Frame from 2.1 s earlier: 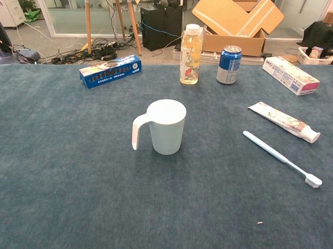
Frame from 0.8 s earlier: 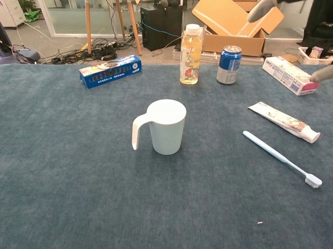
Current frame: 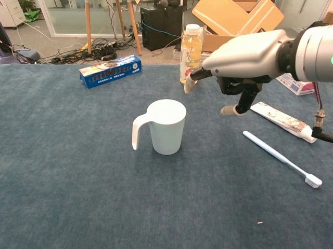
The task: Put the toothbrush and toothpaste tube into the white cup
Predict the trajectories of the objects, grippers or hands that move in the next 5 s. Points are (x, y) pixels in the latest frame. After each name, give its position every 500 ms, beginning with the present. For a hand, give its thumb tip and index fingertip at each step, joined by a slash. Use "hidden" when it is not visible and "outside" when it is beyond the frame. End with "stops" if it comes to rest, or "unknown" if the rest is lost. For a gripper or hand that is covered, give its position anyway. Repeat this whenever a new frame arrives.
white cup with handle: (165, 127) (165, 127) (165, 127) (165, 127) (165, 127) (164, 127) (170, 128) (185, 127) (211, 134) (236, 144) (243, 147)
five-fingered robot hand: (222, 112)/(187, 92) (208, 123)/(179, 105) (196, 125)/(172, 112) (187, 126)/(169, 117) (186, 128)/(173, 121) (184, 128)/(175, 120) (188, 127)/(181, 121) (202, 126)/(193, 118) (230, 136)/(222, 128) (257, 154)/(252, 149) (262, 153)/(255, 143)

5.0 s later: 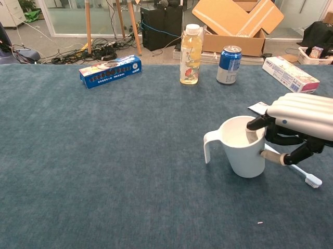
white cup with handle: (242, 146) (255, 155) (268, 159) stops
five-fingered robot hand: (261, 153)/(254, 143) (277, 160)/(270, 146) (293, 170)/(285, 159) (302, 175)/(278, 154) (317, 169)/(283, 135) (332, 148)/(316, 106) outside outside (332, 195)/(326, 168) (332, 197)/(311, 175) (332, 199)/(305, 179)

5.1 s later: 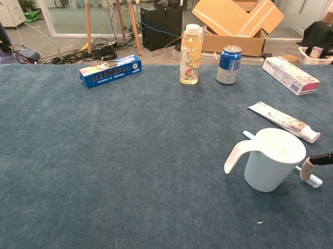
light blue toothbrush: (283, 158) (289, 151) (289, 152) (289, 152) (288, 152) (288, 149) stops
five-fingered robot hand: (332, 200)/(304, 179) (332, 184)/(312, 165) (332, 178)/(314, 158) (332, 186)/(314, 167) (332, 188)/(320, 169) (332, 178)/(324, 158) (332, 162)/(324, 139) (327, 138)/(309, 116) (307, 130)/(289, 112) (290, 138)/(274, 123) (280, 144)/(264, 133)

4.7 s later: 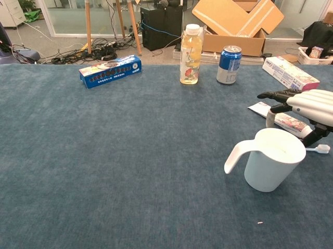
light blue toothbrush: (288, 148) (288, 148) (288, 148) (288, 148) (287, 145) (291, 139) (295, 136) (301, 128) (306, 115) (309, 103) (316, 90)
five-fingered robot hand: (285, 141)/(270, 128) (277, 146)/(261, 135) (272, 147)/(257, 140) (270, 147)/(257, 142) (268, 146)/(259, 143) (275, 139)/(264, 135) (285, 135)/(276, 129) (297, 125)/(287, 118) (309, 111)/(299, 104) (316, 99)/(306, 92) (330, 83)/(318, 73)

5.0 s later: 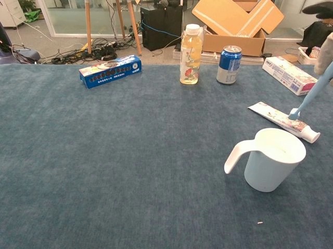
light blue toothbrush: (316, 90) (329, 91) (319, 106) (305, 120) (286, 139) (273, 152) (270, 155) stops
five-fingered robot hand: (330, 83)/(318, 73) (332, 80)/(332, 67) (332, 99)/(325, 87) (320, 118)/(306, 108) (307, 130)/(283, 112) (315, 118)/(283, 84) outside outside outside outside (321, 150)/(301, 126)

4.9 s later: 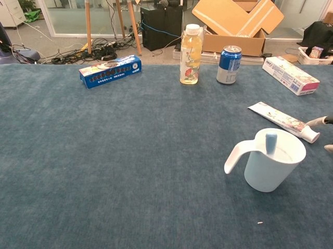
patterned white toothpaste tube: (285, 121) (271, 128) (266, 129) stops
five-fingered robot hand: (325, 147)/(305, 125) (306, 161)/(284, 132) (322, 142)/(290, 123) (332, 117)/(315, 93) (323, 103)/(297, 84) (311, 111)/(283, 96) (306, 114)/(278, 102) (298, 120)/(271, 111) (287, 126)/(261, 118) (280, 130)/(256, 126) (278, 133)/(254, 130)

